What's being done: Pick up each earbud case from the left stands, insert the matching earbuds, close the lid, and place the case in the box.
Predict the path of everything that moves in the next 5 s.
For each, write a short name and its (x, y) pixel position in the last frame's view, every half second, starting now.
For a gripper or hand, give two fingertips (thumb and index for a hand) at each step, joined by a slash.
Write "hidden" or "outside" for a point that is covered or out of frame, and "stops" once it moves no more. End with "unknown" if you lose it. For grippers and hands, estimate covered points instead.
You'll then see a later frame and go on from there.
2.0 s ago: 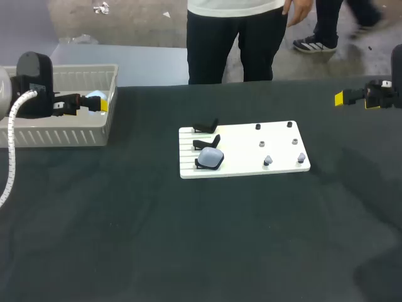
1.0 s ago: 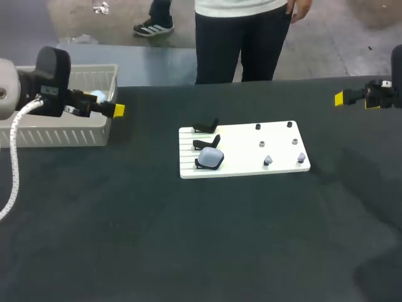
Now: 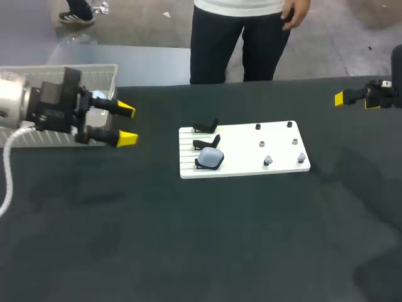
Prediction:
human hand on the right: (282, 18)/(283, 30) outside outside outside outside outside (297, 10)/(295, 18) (302, 13)/(303, 22) (298, 15)/(298, 24) (294, 15)/(294, 23) (295, 13)/(295, 21)
robot's left gripper: (134, 114)/(136, 138) (172, 128)/(175, 155) (184, 128)/(186, 154) (185, 132)/(189, 160) (193, 141)/(198, 168) (201, 144)/(206, 170) (207, 150)/(210, 169) (209, 154)/(210, 168) (210, 155)/(211, 167) (210, 156)/(211, 165) (210, 157)/(211, 163)

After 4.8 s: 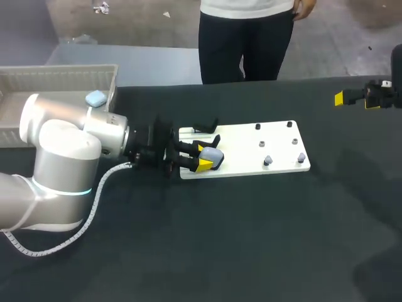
lavender earbud case: (210, 157) (209, 152) (219, 133) (233, 118) (252, 111) (260, 110) (259, 111) (241, 106) (230, 104) stops
human hand on the right: (294, 13)/(293, 20) (297, 14)/(296, 22) (297, 18)/(296, 26) (295, 19)/(294, 27) (290, 11)/(292, 18) (289, 1)/(294, 5) (293, 0)/(298, 3) (290, 8)/(292, 11) (283, 23)/(286, 27) (287, 24)/(291, 29) (292, 24)/(296, 31)
robot's left gripper: (211, 157)/(211, 164) (210, 152)/(210, 159) (212, 134)/(213, 141) (233, 117)/(234, 124) (253, 109)/(255, 117) (261, 111)/(262, 119) (260, 114)/(261, 121) (242, 108)/(243, 115) (232, 107)/(233, 114) stops
robot's right gripper: (338, 102)/(366, 105) (338, 102)/(366, 105) (334, 105)/(363, 105) (302, 116)/(329, 112) (283, 123)/(309, 117) (271, 119)/(297, 113) (272, 113)/(297, 107) (292, 117)/(317, 111) (307, 126)/(337, 120) (308, 132)/(339, 124) (308, 136)/(340, 126)

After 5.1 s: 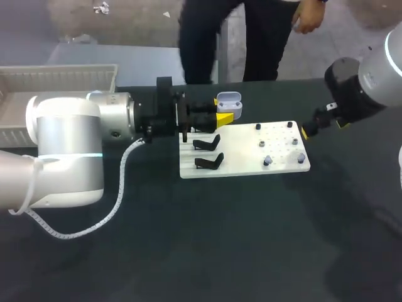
human hand on the right: (293, 25)/(296, 31) (258, 37)/(260, 46) outside outside outside outside outside outside outside outside outside
robot's right gripper: (307, 135)/(339, 125) (308, 142)/(340, 130) (297, 156)/(331, 140) (288, 164)/(322, 147) (287, 168)/(321, 152) (292, 166)/(316, 154) (297, 164)/(313, 156) (298, 163)/(313, 156) (299, 162)/(310, 157) (299, 162)/(309, 158) (300, 162)/(307, 159)

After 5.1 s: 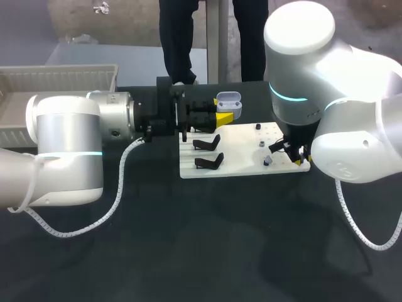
lavender earbud: (301, 157) (301, 150) (301, 131) (300, 129) (296, 124) (284, 123) (267, 108) (248, 99) (237, 95) (235, 97) (235, 98)
robot's right gripper: (301, 162)/(307, 159) (300, 155)/(307, 153) (298, 137)/(305, 134) (298, 133)/(306, 130) (294, 126)/(302, 126) (285, 130)/(293, 132) (264, 105)/(272, 108) (238, 91)/(246, 93) (235, 97)/(243, 99) (234, 98)/(241, 100) (233, 100)/(241, 102)

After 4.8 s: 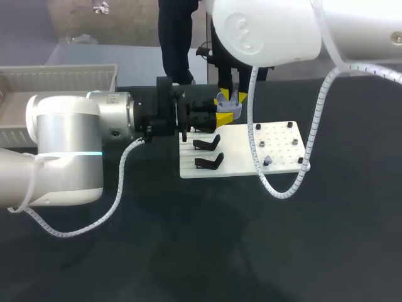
robot's right gripper: (233, 99)/(241, 100) (234, 101)/(241, 103) (233, 102)/(241, 103) (233, 103)/(241, 105) (232, 105)/(240, 107) (217, 101)/(255, 108) (233, 107)/(279, 116) (238, 109)/(283, 122) (252, 135)/(294, 147) (252, 144)/(290, 158) (253, 153)/(288, 171)

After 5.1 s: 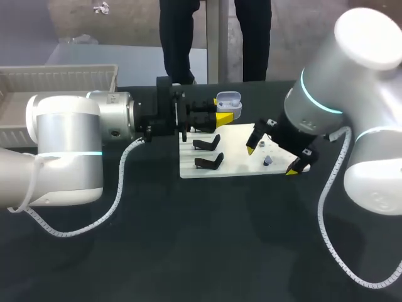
lavender earbud: (268, 160) (268, 160) (268, 160) (268, 160) (268, 160) (268, 160) (268, 160) (270, 155) (271, 149) (270, 140) (259, 117)
robot's right gripper: (253, 154)/(287, 172) (254, 155)/(282, 171) (260, 158)/(277, 167) (261, 160)/(276, 168) (262, 160)/(275, 168) (263, 161)/(273, 167) (263, 161)/(273, 166) (265, 162)/(271, 165) (268, 153)/(274, 156) (268, 145)/(275, 145) (258, 119)/(266, 117)

